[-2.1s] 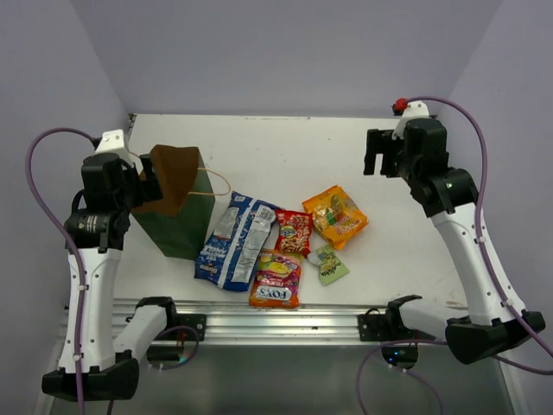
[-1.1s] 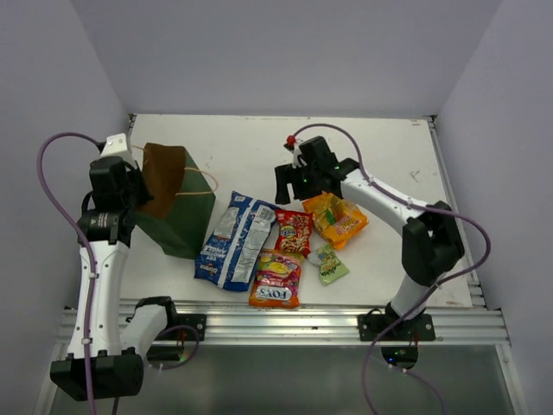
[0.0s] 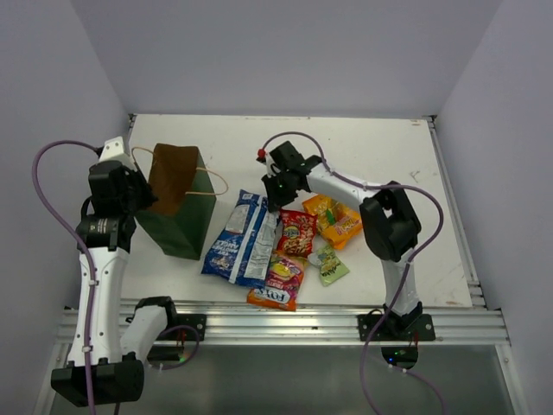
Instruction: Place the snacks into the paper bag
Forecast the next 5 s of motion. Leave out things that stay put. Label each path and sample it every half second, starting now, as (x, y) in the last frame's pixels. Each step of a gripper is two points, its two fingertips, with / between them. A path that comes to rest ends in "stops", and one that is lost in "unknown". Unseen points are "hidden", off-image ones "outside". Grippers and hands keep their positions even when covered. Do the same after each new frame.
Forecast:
green paper bag: (177, 202) (184, 203) (192, 205) (201, 206) (215, 206) (219, 206) (221, 206) (223, 209) (224, 213) stops
large blue chip bag: (244, 239) (273, 185) (284, 126) (255, 109) (239, 123) (226, 140) (216, 146) (220, 175) (225, 194) (225, 199) (225, 200)
robot's left gripper: (148, 187)/(148, 187) (156, 192)/(156, 192) (164, 196)/(164, 196) (173, 196)/(173, 196) (189, 192)/(189, 192) stops
robot's right gripper: (272, 209)/(273, 208) (300, 118)/(302, 117) (312, 79)/(314, 79) (268, 62)/(271, 62) (241, 79)/(244, 78) (224, 95)/(227, 94) (204, 104)/(207, 103) (204, 161)/(206, 160) (201, 179)/(230, 160) (251, 196)/(285, 176) (284, 280)/(311, 263)

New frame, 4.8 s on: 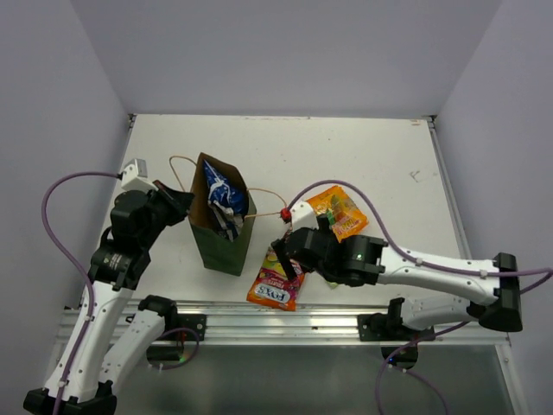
green paper bag: (221, 215) (220, 217) (219, 220) (219, 220) (219, 224) (218, 226) stops
large blue chip bag: (225, 200) (225, 201) (225, 204) (225, 205) (224, 208) stops
orange and pink Fox's candy bag: (277, 279) (277, 279) (281, 269) (263, 188) (226, 211) (213, 232) (211, 236) (210, 236) (210, 236) (210, 235) hidden
yellow-orange snack pouch: (335, 216) (335, 216) (335, 216) (335, 216) (335, 216) (335, 216) (335, 216) (335, 217) (324, 172) (272, 116) (226, 185)
robot's left gripper: (191, 194)/(191, 194) (192, 197)/(192, 197) (190, 201)/(190, 201) (191, 201)/(191, 201) (190, 202)/(190, 202) (187, 205)/(187, 205) stops
robot's right gripper: (285, 259)/(315, 241) (277, 291)/(304, 278) (283, 276)/(284, 275) (281, 173)/(283, 172) (223, 211)/(225, 210) (215, 197)/(249, 173) (312, 219)/(344, 212) (329, 203)/(359, 201) (340, 206)/(341, 206) (272, 104)/(273, 104) (210, 199)/(211, 198)

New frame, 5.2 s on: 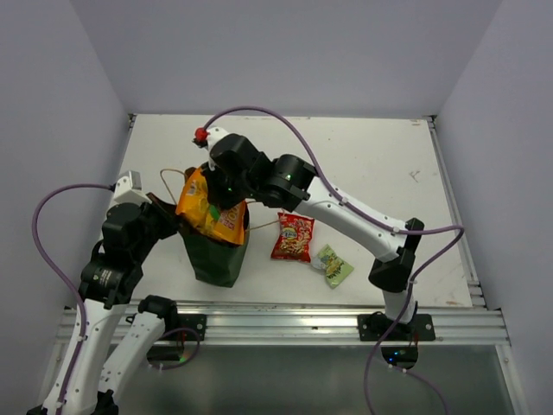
yellow-orange snack pouch: (211, 208) (213, 220) (221, 229) (221, 230) (221, 230) (221, 230) (221, 231) (221, 235) stops
red snack packet: (294, 237) (294, 237) (294, 237) (294, 237) (295, 237) (298, 212) (253, 152) (223, 215) (220, 229) stops
robot's right gripper: (210, 200)/(210, 200) (213, 216)/(216, 214) (226, 186)/(261, 164) (301, 229)/(332, 220) (280, 241)/(304, 236) (301, 198)/(302, 197) (227, 173)/(229, 172) (210, 222)/(234, 206) (302, 236)/(335, 224) (321, 270)/(351, 265) (327, 266)/(327, 266)

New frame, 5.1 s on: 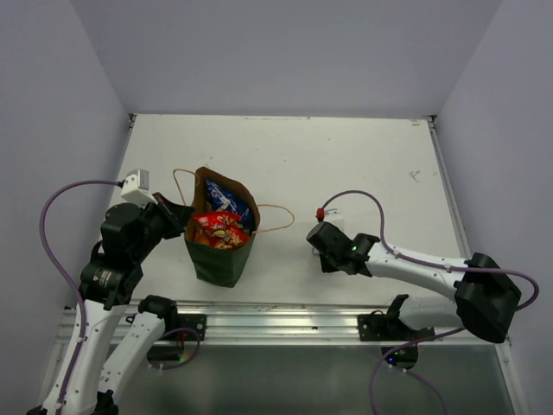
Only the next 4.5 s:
green paper bag: (220, 227) (220, 227) (220, 228) (219, 228) (220, 228) (231, 220) (257, 208) (280, 212) stops
large blue chip bag: (228, 211) (228, 211) (227, 211) (225, 211) (225, 211) (235, 202) (257, 188) (276, 193) stops
red snack packet: (220, 230) (220, 230) (219, 230) (218, 231) (219, 230) (231, 221) (256, 205) (282, 207) stops
small light green packet: (329, 259) (273, 197) (219, 188) hidden (238, 217) (251, 210) (278, 197) (301, 198) stops
robot's left gripper: (192, 208)/(192, 208) (191, 208)/(191, 208) (188, 210)/(188, 210) (187, 210)/(187, 210) (188, 209)/(188, 209) (194, 207)/(194, 207) (229, 183)/(229, 183) (248, 194)/(248, 194) (237, 183)/(257, 186) (168, 147)/(203, 144)
robot's right gripper: (327, 262)/(327, 262) (297, 182)/(297, 182) (219, 224)/(220, 223) (234, 213)/(254, 200) (250, 227)/(267, 216) (263, 217)/(263, 217) (307, 187)/(307, 187) (322, 194)/(322, 194) (305, 192)/(329, 185) (366, 155)/(406, 154)

